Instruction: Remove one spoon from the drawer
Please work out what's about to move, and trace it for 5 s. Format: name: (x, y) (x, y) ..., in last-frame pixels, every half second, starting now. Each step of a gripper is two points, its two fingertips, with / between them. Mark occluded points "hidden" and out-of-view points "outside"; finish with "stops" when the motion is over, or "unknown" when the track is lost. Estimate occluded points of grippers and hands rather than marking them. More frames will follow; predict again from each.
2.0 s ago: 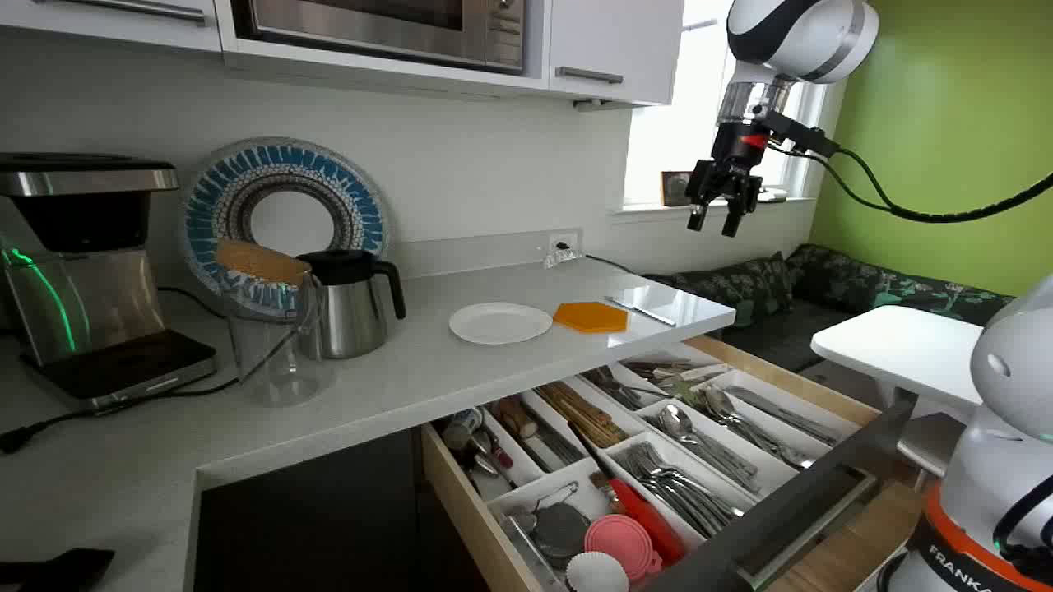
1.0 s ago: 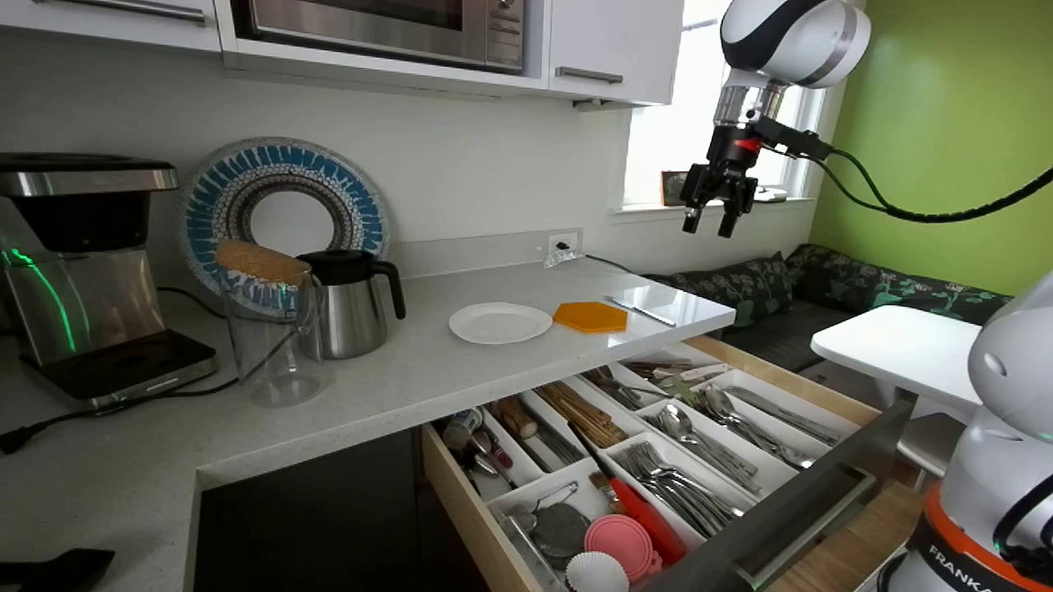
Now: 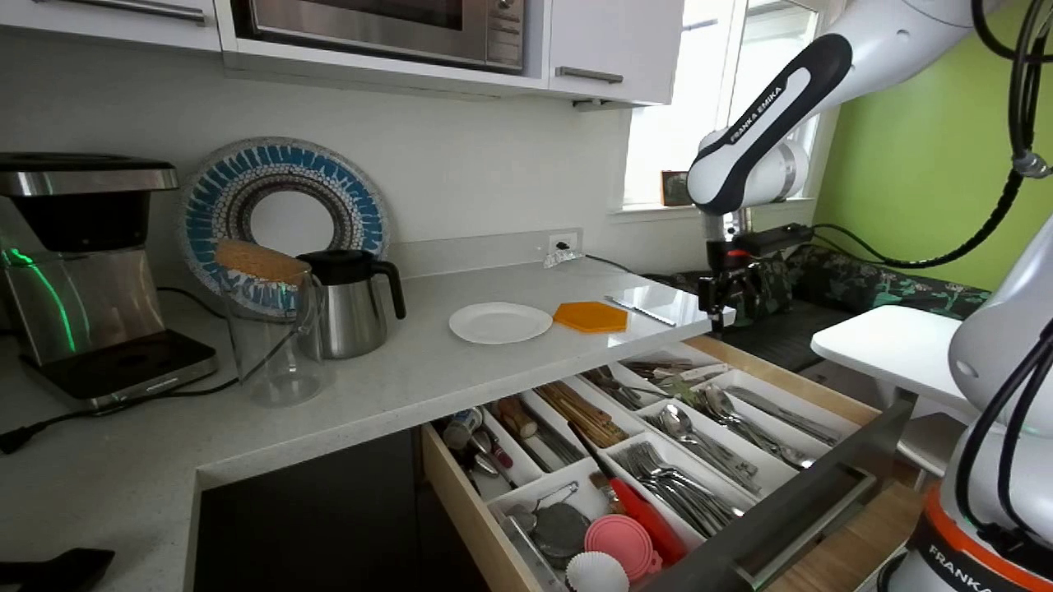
silver spoon: (758, 436) (758, 436) (758, 436) (758, 436) (758, 436) (758, 436) (758, 436) (758, 436) (758, 435) (766, 425) (779, 396)
gripper: (750, 319)/(720, 332) (757, 327)/(727, 340) (757, 343)/(726, 356) (765, 380)/(735, 393) (768, 398)/(746, 408) (769, 413)/(753, 421) (772, 422)/(760, 427) (771, 425)/(757, 431) (763, 429)/(756, 432) (763, 422)/(759, 424) (781, 392)/(777, 393)

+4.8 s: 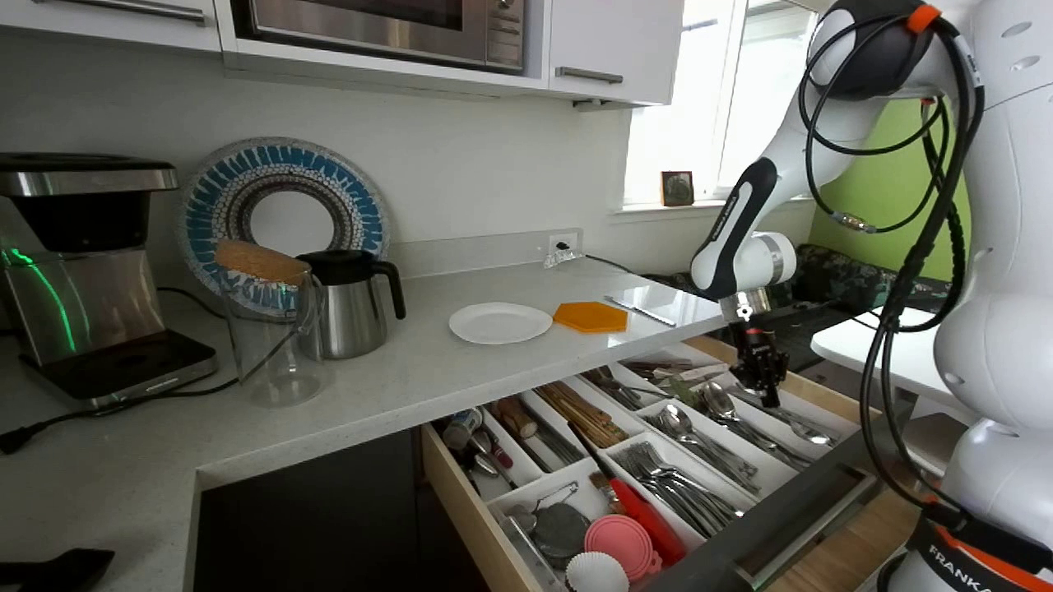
silver spoon: (777, 413) (782, 372) (786, 331) (771, 312) (744, 297) (701, 288) (658, 280) (656, 285) (655, 292) stops
gripper: (774, 405)/(770, 407) (788, 377)/(783, 377) (793, 331)/(786, 331) (767, 292)/(760, 292) (760, 290)/(753, 290) (701, 274)/(696, 273) (672, 283)/(669, 281) (666, 288)/(666, 287) (663, 297)/(664, 296) (658, 295)/(661, 295) (655, 289)/(666, 287)

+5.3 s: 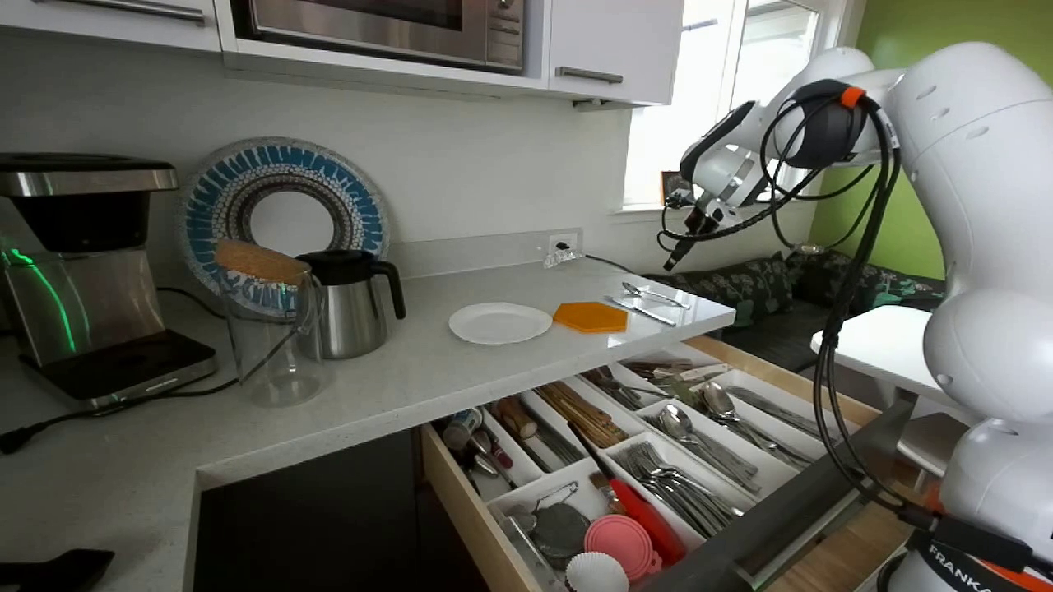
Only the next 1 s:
gripper: (667, 271)/(674, 262) (706, 272)/(696, 258) (752, 281)/(722, 268)

